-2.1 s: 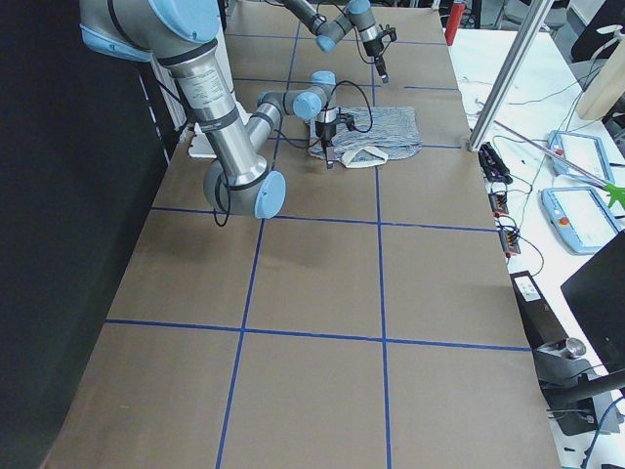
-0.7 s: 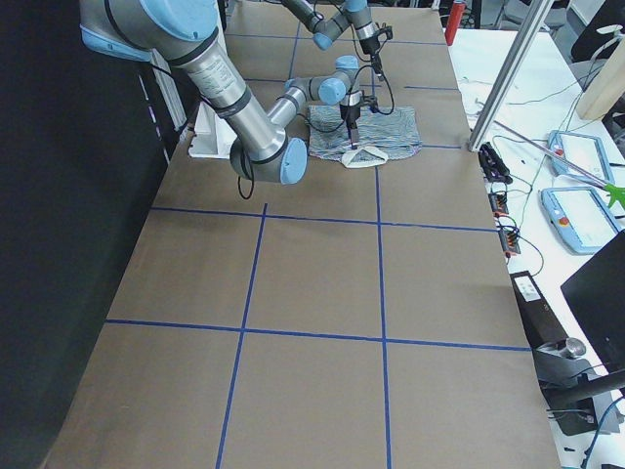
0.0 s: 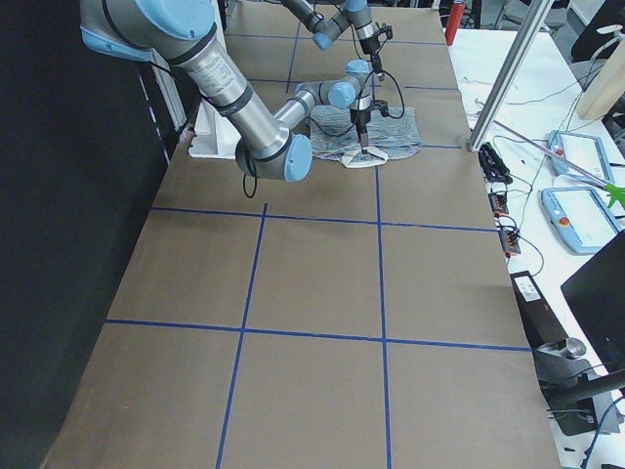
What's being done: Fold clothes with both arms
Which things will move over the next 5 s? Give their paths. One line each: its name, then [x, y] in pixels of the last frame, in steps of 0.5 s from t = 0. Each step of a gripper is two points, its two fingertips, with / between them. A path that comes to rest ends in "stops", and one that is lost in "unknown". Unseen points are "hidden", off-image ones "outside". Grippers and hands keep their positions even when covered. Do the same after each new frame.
robot's left gripper: [383, 79]/[383, 82] [383, 78]/[383, 82] [383, 78]/[383, 80] [382, 77]/[382, 80] [382, 77]/[382, 79] [382, 77]/[382, 80] [382, 77]/[382, 80] [382, 77]/[382, 80] [382, 77]/[381, 80] [354, 93]/[356, 95] [319, 104]/[321, 107]
robot's right gripper: [361, 143]/[364, 154] [365, 159]/[369, 171] [372, 138]/[373, 151] [364, 131]/[362, 145] [341, 135]/[331, 148] [331, 145]/[319, 155] [324, 149]/[314, 157] [319, 151]/[314, 155] [317, 150]/[316, 150] stops

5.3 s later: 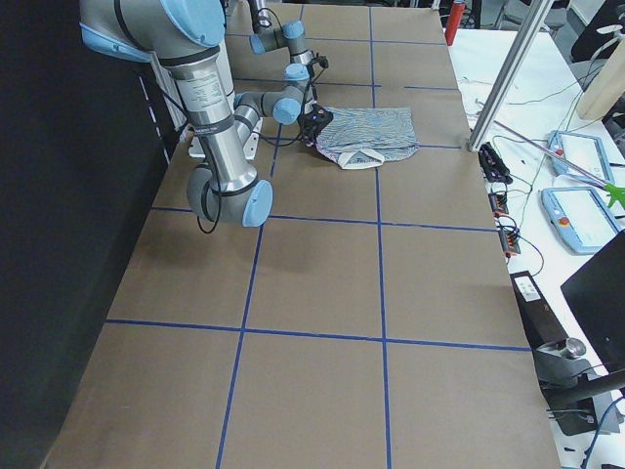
striped shirt with white collar: [363, 135] [363, 135] [363, 135] [366, 135] [370, 134] [374, 135] [377, 136] [379, 135] stops
robot's left gripper: [314, 107]/[317, 110] [312, 108]/[314, 111] [310, 111]/[310, 111] [304, 101]/[304, 101] [335, 92]/[335, 92] [376, 93]/[376, 93] [396, 99]/[396, 99] [413, 89]/[415, 93] [400, 101]/[400, 102] [376, 120]/[376, 120] [385, 125]/[385, 125]
robot's right gripper: [315, 147]/[315, 147] [315, 147]/[315, 147] [315, 146]/[315, 146] [313, 136]/[312, 137] [346, 128]/[345, 128] [388, 129]/[387, 130] [402, 139]/[399, 141] [428, 134]/[412, 147] [434, 135]/[417, 150] [431, 140]/[416, 156] [425, 148]/[410, 164]

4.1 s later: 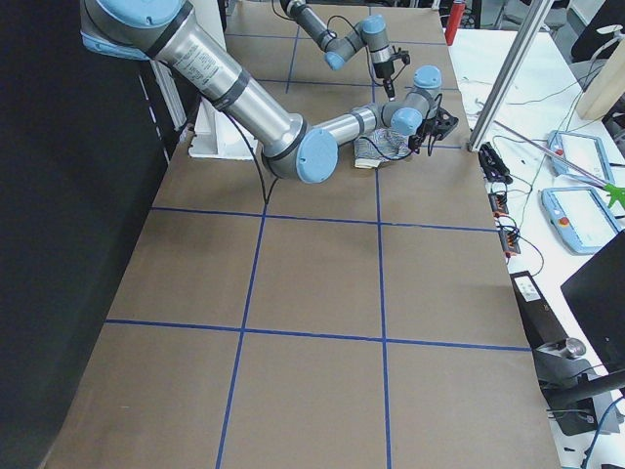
robot's left gripper: [391, 109]/[391, 109] [375, 123]/[375, 123] [394, 123]/[394, 123] [426, 104]/[426, 105] [426, 76]/[426, 76] [422, 28]/[422, 28] outside outside/[372, 2] [362, 2]/[360, 9] outside/[362, 5] outside/[362, 0]
robot's right gripper: [433, 138]/[417, 153] [430, 141]/[414, 158] [423, 150]/[407, 167] [415, 152]/[400, 168] [422, 161]/[407, 179] [425, 205]/[418, 229] [399, 270]/[402, 301] [374, 286]/[379, 317] [364, 270]/[368, 302] stops

